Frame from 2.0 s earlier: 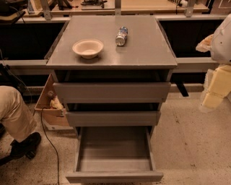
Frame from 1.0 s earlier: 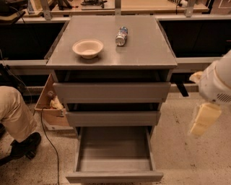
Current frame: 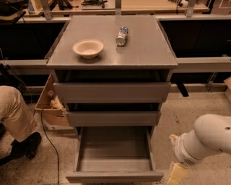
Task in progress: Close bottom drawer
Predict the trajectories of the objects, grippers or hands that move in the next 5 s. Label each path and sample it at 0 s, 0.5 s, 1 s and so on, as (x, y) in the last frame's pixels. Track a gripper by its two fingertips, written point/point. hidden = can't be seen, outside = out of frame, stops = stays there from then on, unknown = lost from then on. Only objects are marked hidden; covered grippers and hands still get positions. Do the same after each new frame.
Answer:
robot gripper with yellow fingers: (171, 137)/(168, 184) (167, 142)/(165, 184) (164, 147)/(161, 184) (157, 151)/(151, 184) (151, 154)/(144, 184) (145, 155)/(139, 184) (136, 153)/(130, 184) (133, 153)/(127, 184) (130, 152)/(122, 182) (129, 154)/(120, 182) (126, 156)/(118, 181)

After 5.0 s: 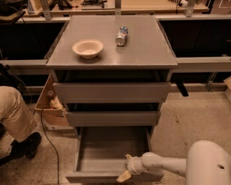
grey cabinet drawer: (114, 155) (114, 153) (114, 147) (114, 147) (114, 147) (114, 147) (114, 147) (114, 143) (114, 139) stops
robot gripper with yellow fingers: (126, 156)/(118, 181) (122, 158)/(117, 176) (119, 158)/(116, 167) (119, 152)/(113, 169) (119, 146)/(111, 170) (121, 142)/(111, 169) (119, 144)/(111, 167) (115, 149)/(111, 161) (114, 149)/(112, 155) (117, 144)/(113, 156) (122, 142)/(115, 160)

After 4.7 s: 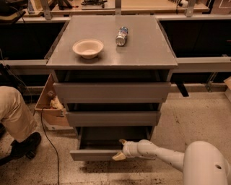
grey cabinet drawer: (114, 139) (114, 139) (114, 139) (114, 139) (114, 139) (114, 139) (114, 139) (114, 139) (114, 137) (114, 135) (114, 132)
robot gripper with yellow fingers: (120, 141)/(113, 158) (123, 142)/(116, 161) (123, 153)/(119, 163) (124, 166)/(123, 168) (125, 169)/(124, 171) (124, 166)/(123, 168) (123, 159)/(122, 162) (120, 156)/(119, 158) (116, 152)/(116, 154) (114, 149)/(113, 151) (111, 146)/(110, 148)

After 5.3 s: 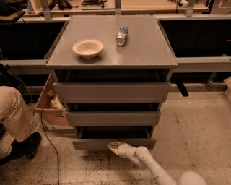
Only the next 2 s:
grey cabinet drawer: (114, 131) (114, 129) (114, 128) stops
robot gripper with yellow fingers: (109, 144)/(108, 146) (105, 141)/(104, 143) (102, 138)/(101, 140) (98, 137)/(98, 138) (95, 137)/(94, 138)

